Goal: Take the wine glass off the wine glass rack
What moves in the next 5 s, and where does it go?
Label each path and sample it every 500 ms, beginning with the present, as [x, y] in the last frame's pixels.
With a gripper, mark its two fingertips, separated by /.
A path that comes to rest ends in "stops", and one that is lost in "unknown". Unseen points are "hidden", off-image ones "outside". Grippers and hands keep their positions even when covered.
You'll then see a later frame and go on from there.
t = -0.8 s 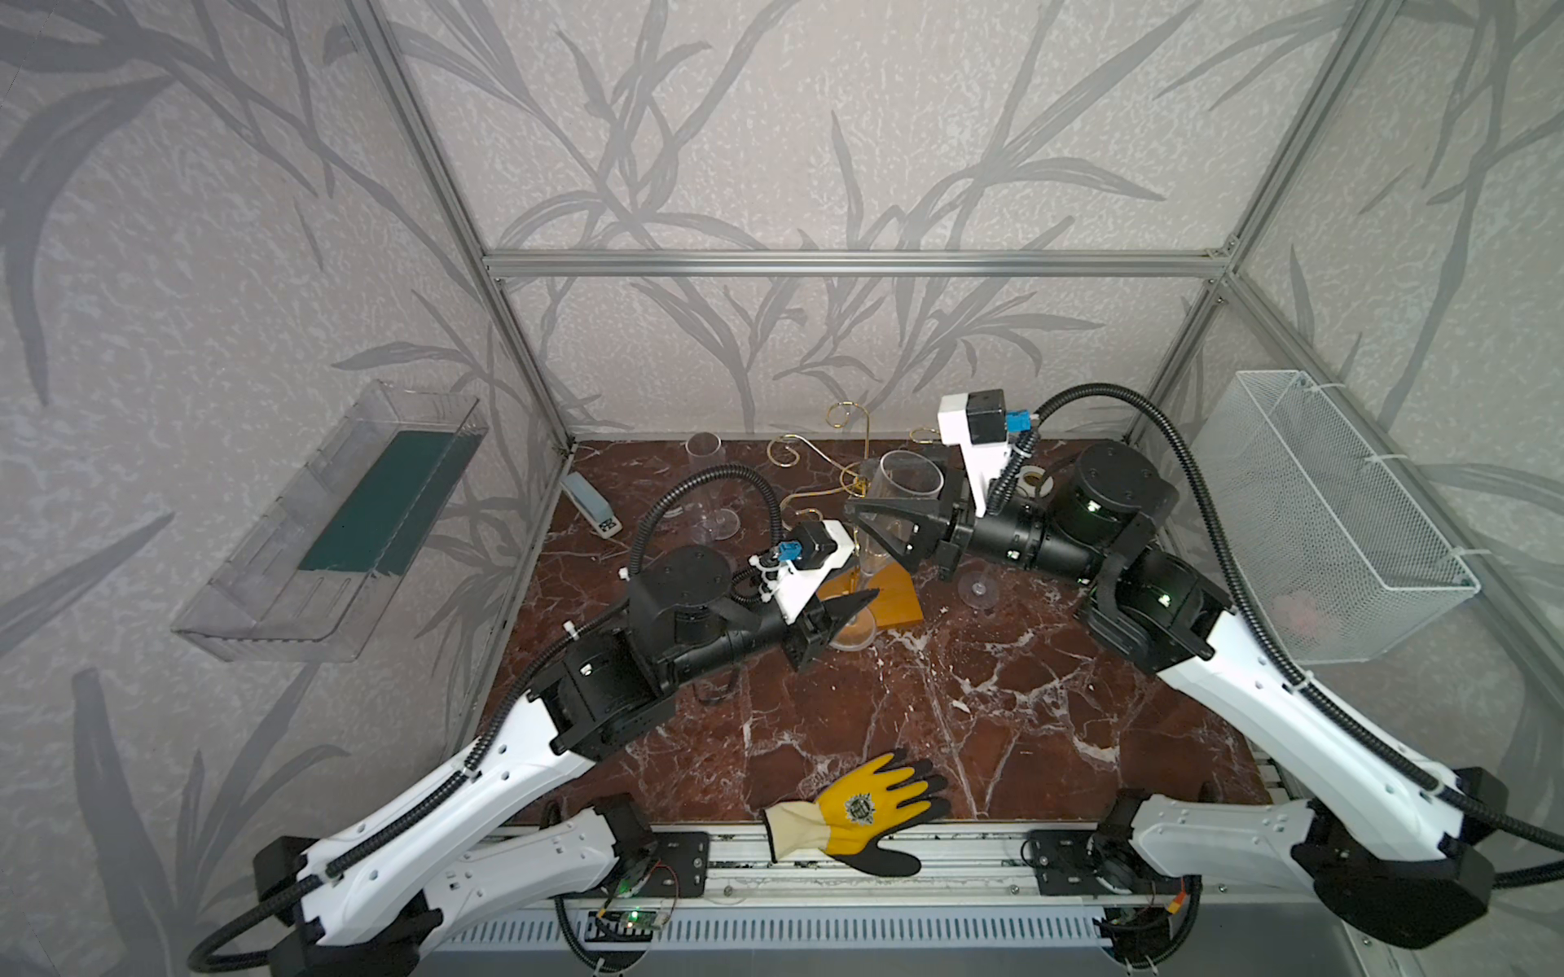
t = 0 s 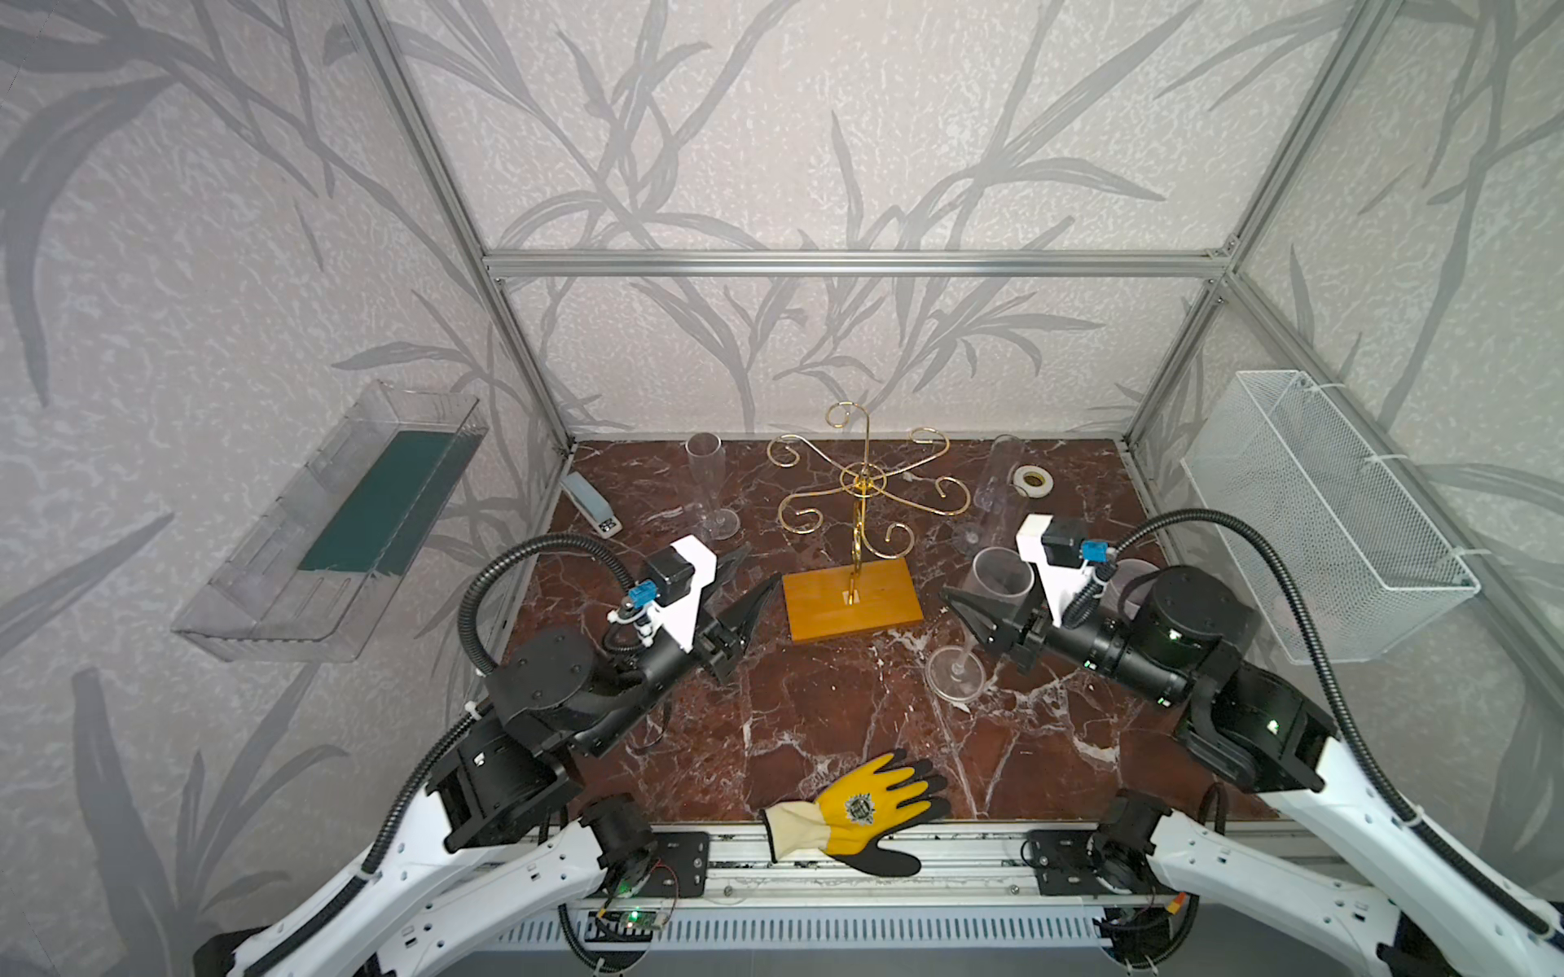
clear wine glass: [980, 618] [997, 650] [980, 613] [974, 603] stops
left gripper: [779, 574]/[740, 552] [743, 559]/[699, 545] [736, 559]/[692, 545] [736, 557]/[690, 543] [736, 555]/[689, 542] [732, 552]/[685, 540] [711, 540]/[657, 537] [604, 552]/[518, 564] [640, 569]/[564, 579] [660, 565]/[592, 572] [672, 557]/[604, 564]
right gripper: [943, 601]/[953, 591] [943, 618]/[965, 611] [936, 586]/[960, 576] [938, 568]/[967, 562] [935, 564]/[981, 555] [949, 570]/[1004, 556] [985, 542]/[1058, 535] [1073, 542]/[1149, 540] [1031, 589]/[1100, 581] [1018, 580]/[1082, 572] [1012, 569]/[1075, 562]

